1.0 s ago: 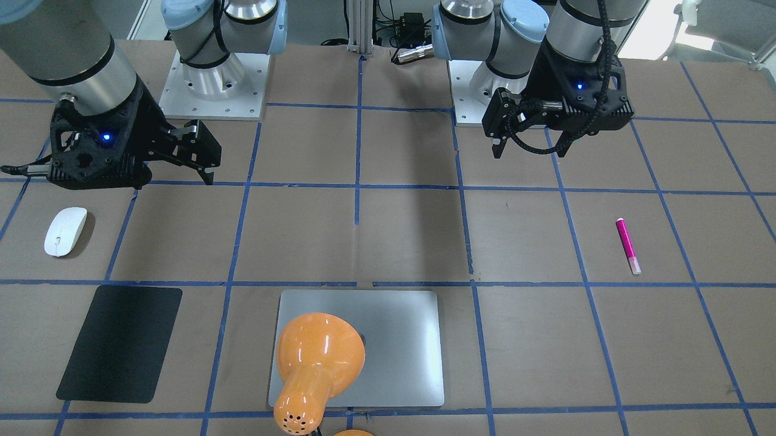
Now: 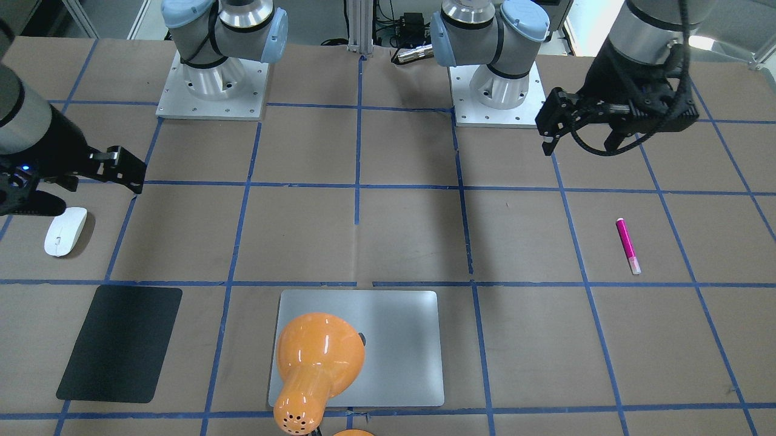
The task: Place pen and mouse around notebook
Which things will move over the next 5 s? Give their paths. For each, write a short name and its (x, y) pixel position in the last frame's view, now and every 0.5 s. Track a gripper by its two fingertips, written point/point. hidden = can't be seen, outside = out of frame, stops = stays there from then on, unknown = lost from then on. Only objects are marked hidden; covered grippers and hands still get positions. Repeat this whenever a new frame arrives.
white computer mouse: (65, 231) (65, 231) (65, 231) (65, 231) (65, 231) (65, 231) (57, 252) (48, 277) (42, 301) (73, 319) (105, 336)
pink pen: (628, 246) (628, 246) (628, 246) (628, 246) (628, 246) (628, 246) (602, 244) (570, 243) (534, 240) (463, 231) (392, 222)
robot's left gripper: (604, 151)/(547, 152) (692, 170)/(642, 167) (677, 226)/(635, 220) (651, 241)/(614, 234) (647, 245)/(613, 241) (636, 246)/(616, 244) (628, 243)/(621, 243) (588, 240)/(583, 242) (500, 234)/(495, 239) (405, 212)/(402, 218) (368, 214)/(367, 220)
robot's right gripper: (141, 188)/(81, 186) (70, 196)/(18, 197) (72, 196)/(27, 195) (91, 213)/(48, 213) (87, 222)/(46, 221) (89, 223)/(49, 220) (83, 228)/(55, 227) (69, 248)/(37, 247) (82, 310)/(47, 309) (129, 327)/(96, 326) (140, 329)/(109, 328)

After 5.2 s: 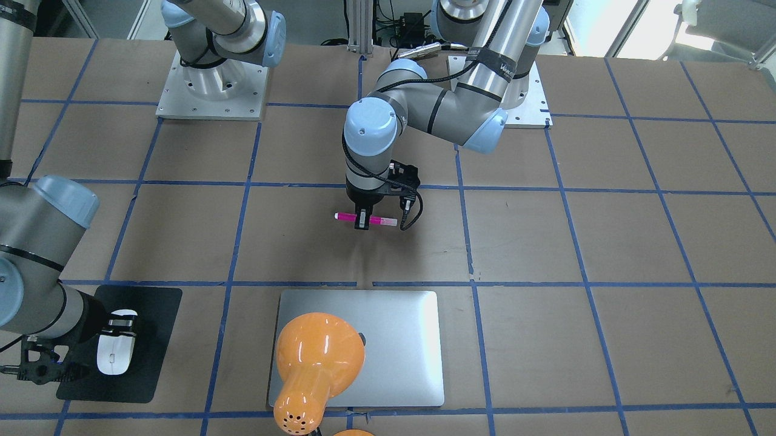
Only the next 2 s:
robot's left gripper: (364, 217)/(363, 224) (356, 227)/(355, 233) (359, 218)/(357, 238) (375, 197)/(360, 233) (450, 149)/(411, 174)
robot's right gripper: (141, 331)/(108, 330) (138, 335)/(89, 333) (144, 315)/(86, 317) (165, 238)/(98, 241) (177, 198)/(107, 198)

